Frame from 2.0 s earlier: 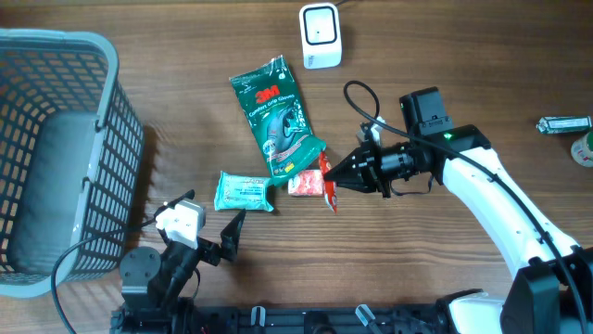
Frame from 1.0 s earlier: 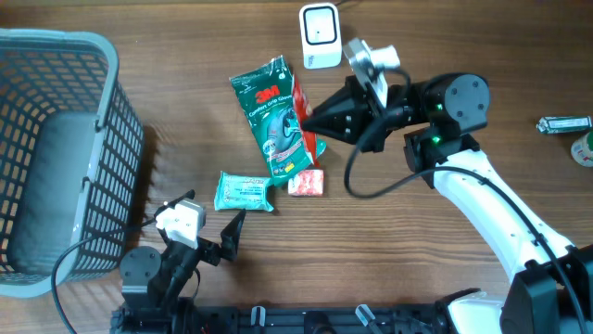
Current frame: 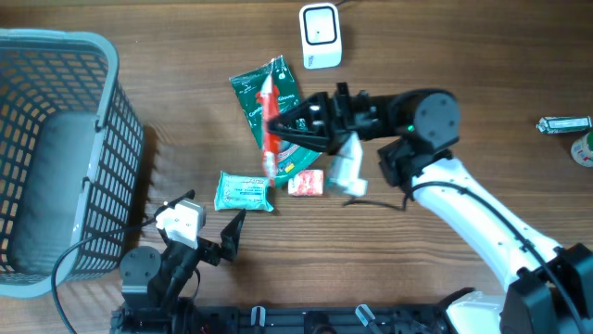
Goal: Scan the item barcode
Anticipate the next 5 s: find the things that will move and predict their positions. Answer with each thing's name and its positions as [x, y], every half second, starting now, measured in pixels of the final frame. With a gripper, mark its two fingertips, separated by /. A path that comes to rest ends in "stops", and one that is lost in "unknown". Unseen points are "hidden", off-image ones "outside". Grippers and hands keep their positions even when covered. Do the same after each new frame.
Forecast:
red coffee stick sachet: [270, 130] [294, 152] [305, 137] [306, 97] [307, 58] [363, 42] [454, 44] [542, 96] [542, 112] stops
robot's right gripper: [268, 130]/[269, 130] [302, 148]/[302, 148] [300, 149]/[299, 149] [305, 129]/[306, 129] [308, 50]/[308, 51] [313, 43]/[313, 43] [453, 37]/[453, 37] [544, 94]/[544, 94] [557, 43]/[570, 85] [336, 65]/[376, 72] [286, 126]/[317, 113]

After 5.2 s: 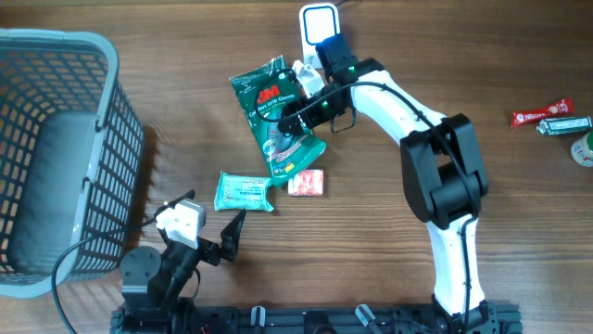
green 3M gloves bag: [277, 119] [268, 133] [305, 152] [313, 156] [315, 156] [303, 172] [304, 178] [307, 180] [309, 184] [339, 168] [343, 194]
small red and white pack: [306, 183] [308, 184] [309, 186] [309, 186] [309, 186] [313, 189] hidden hidden [327, 198] [360, 198] [368, 206]
robot's right gripper: [280, 128]/[308, 114] [290, 128]/[291, 128] [350, 139]/[350, 139] [359, 171]/[360, 171] [359, 149]/[359, 149] [321, 163]/[322, 164] [306, 176]/[349, 181] [302, 171]/[340, 170] [321, 183]/[322, 183] [365, 148]/[371, 153] [381, 205]/[381, 206]

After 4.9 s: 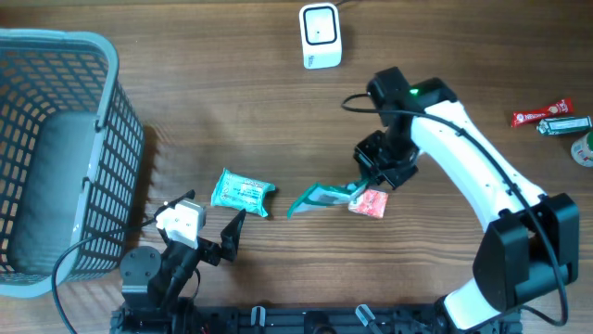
green 3M gloves bag: [334, 192] [380, 201] [373, 193] [387, 116] [400, 39] [365, 20] [340, 19] [407, 38] [475, 56] [507, 64] [515, 66]
small red and white pack: [368, 202] [370, 219] stops
robot's right gripper: [368, 186]/[368, 186] [382, 209]/[382, 209] [388, 203]/[388, 203] [415, 140]/[415, 140] [445, 38]/[445, 39] outside [357, 7]/[357, 7] outside [502, 47]/[502, 47] [537, 50]/[557, 80] [542, 21]/[573, 48]

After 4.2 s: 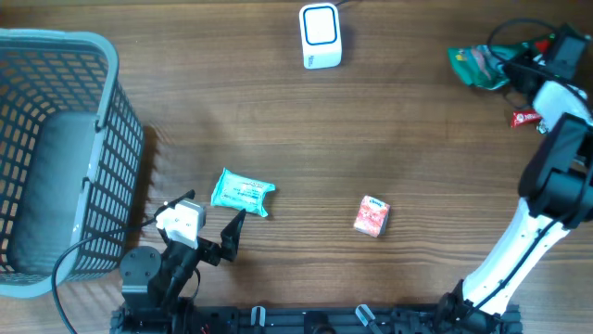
green 3M gloves bag: [502, 63] [510, 65] [518, 66] [525, 68] stops
small red and white pack: [372, 216] [372, 216] [372, 216] [372, 216] [367, 209] [362, 202] [343, 183] [338, 177] [301, 195] [267, 218] [291, 209]
robot's right gripper: [520, 67]/[521, 67] [553, 10]/[575, 40] [476, 98]/[505, 130] [390, 192]/[424, 217] [373, 208]/[392, 224] [379, 211]/[380, 212] [352, 175]/[353, 174] [347, 175]/[347, 174] [307, 189]/[307, 189] [271, 209]/[271, 209] [307, 197]/[307, 197]

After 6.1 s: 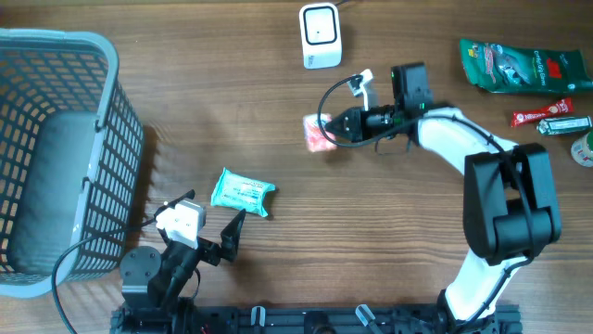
small red and white pack: [320, 133] [339, 28] hidden hidden [486, 117] [532, 140] stops
teal wipes packet: [243, 192] [243, 192] [243, 192] [243, 192] [243, 192] [243, 192] [243, 192] [242, 192] [260, 184] [293, 169] [349, 199]
robot's right gripper: [330, 127]/[331, 127] [348, 26]/[349, 25] [332, 17]/[333, 16] [369, 56]/[371, 55] [527, 116]/[529, 117] [478, 66]/[524, 88] [261, 144]/[295, 128] [248, 193]/[269, 179] [253, 198]/[268, 189] [314, 173]/[315, 174] [352, 202]/[353, 203]

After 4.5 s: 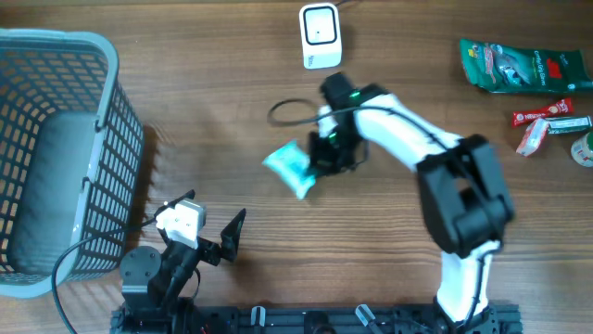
teal wipes packet: [293, 169] [349, 199] [331, 217] [328, 217] [326, 209] [326, 209] [326, 209] [326, 209] [326, 208] [319, 194] [307, 173]
robot's right gripper: [314, 173]/[315, 174] [352, 202]/[353, 203] [336, 213]/[337, 215] [338, 198]/[347, 213] [342, 167]/[369, 199] [317, 196]/[350, 199] [329, 182]/[367, 173] [311, 211]/[347, 186] [307, 236]/[338, 207] [331, 211]/[333, 210] [308, 184]/[308, 183]

